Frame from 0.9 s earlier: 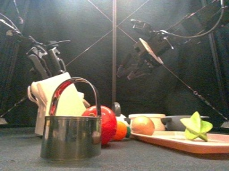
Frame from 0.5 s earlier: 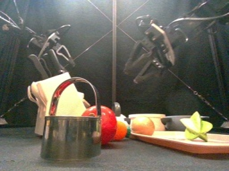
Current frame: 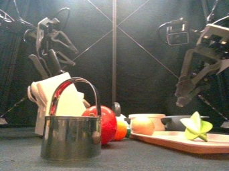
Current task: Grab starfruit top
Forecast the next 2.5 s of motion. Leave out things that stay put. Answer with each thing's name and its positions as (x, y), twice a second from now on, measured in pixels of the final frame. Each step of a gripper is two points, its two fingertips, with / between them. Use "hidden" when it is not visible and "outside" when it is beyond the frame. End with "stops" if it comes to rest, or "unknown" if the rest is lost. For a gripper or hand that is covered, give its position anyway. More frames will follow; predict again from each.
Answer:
right gripper: (177, 96)/(180, 106) (191, 112)/(195, 115) (192, 122)/(199, 129) (192, 130)/(202, 141) (193, 131)/(202, 141) (193, 132)/(200, 140)

